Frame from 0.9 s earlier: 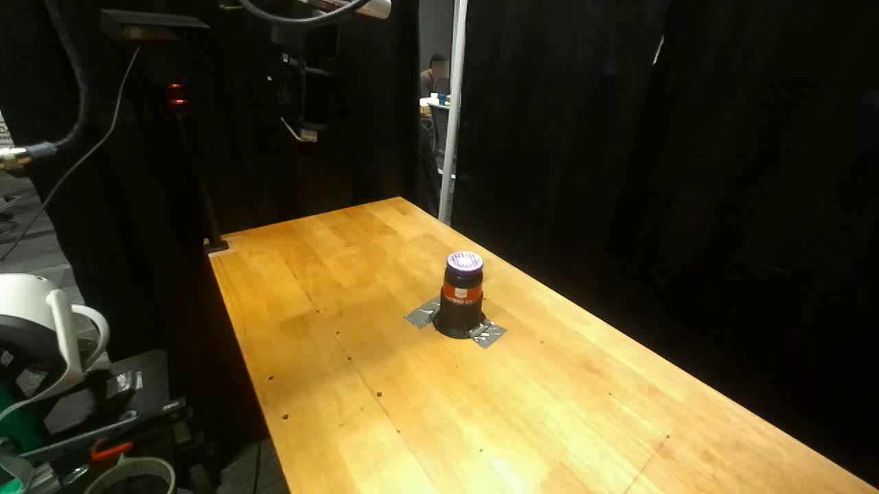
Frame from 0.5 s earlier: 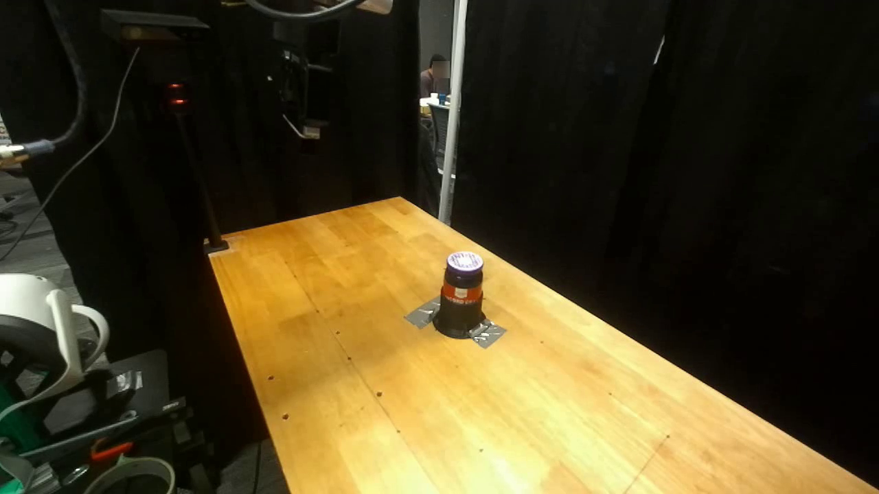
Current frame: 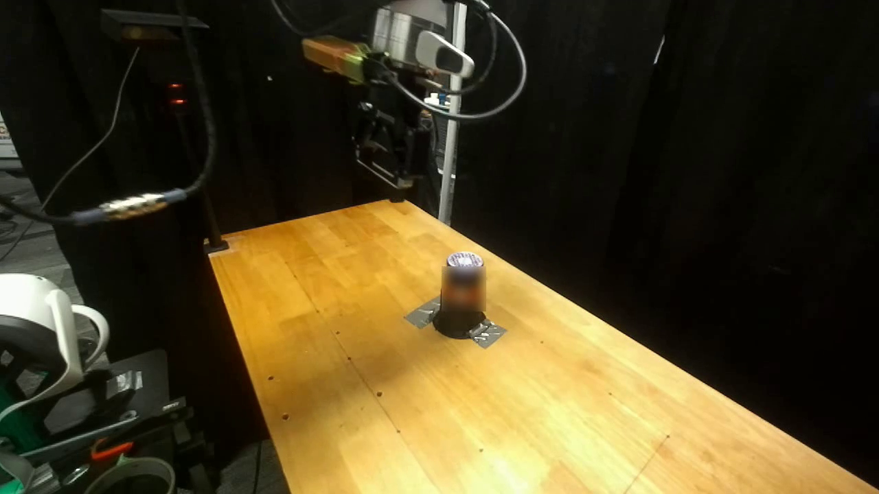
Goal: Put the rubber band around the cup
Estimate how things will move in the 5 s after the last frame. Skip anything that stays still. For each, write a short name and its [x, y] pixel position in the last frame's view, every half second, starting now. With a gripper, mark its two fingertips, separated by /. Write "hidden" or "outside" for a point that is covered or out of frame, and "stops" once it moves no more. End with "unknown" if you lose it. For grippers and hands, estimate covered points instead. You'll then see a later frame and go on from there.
thin rubber band: [383, 173] [419, 198] [455, 224] [478, 246] [475, 257] [466, 262] [449, 262] [440, 268] [443, 279] [449, 281] [453, 273]
gripper: [396, 201]/[365, 177] [455, 227]/[424, 203] [480, 250]/[446, 226] [491, 273]/[457, 248] [492, 284]/[458, 259] [481, 286]/[447, 261] [451, 289]/[415, 265] [446, 293]/[407, 276] [447, 297]/[414, 291] [434, 298]/[424, 297] [440, 276]/[435, 276]

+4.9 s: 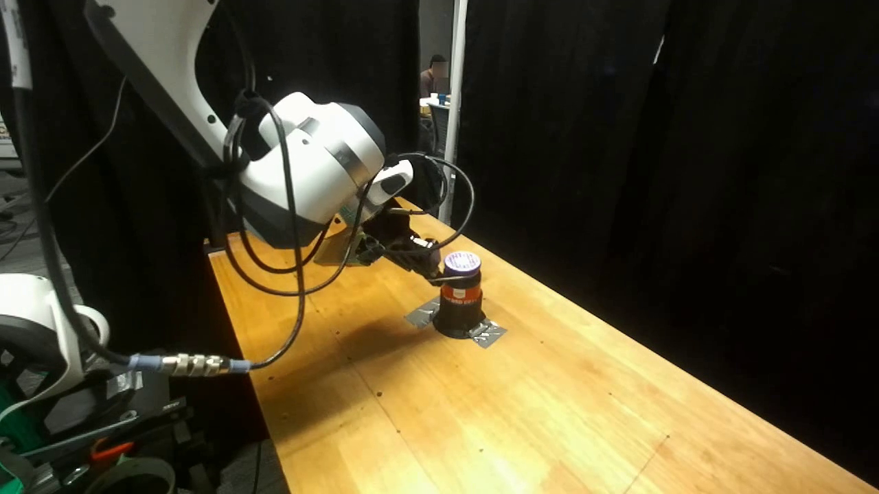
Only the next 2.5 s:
gripper: [439, 281]/[435, 281] [435, 259]/[431, 259] [430, 265]/[427, 265] [435, 257]/[431, 257] [456, 219]/[438, 221] [439, 245]/[413, 241]

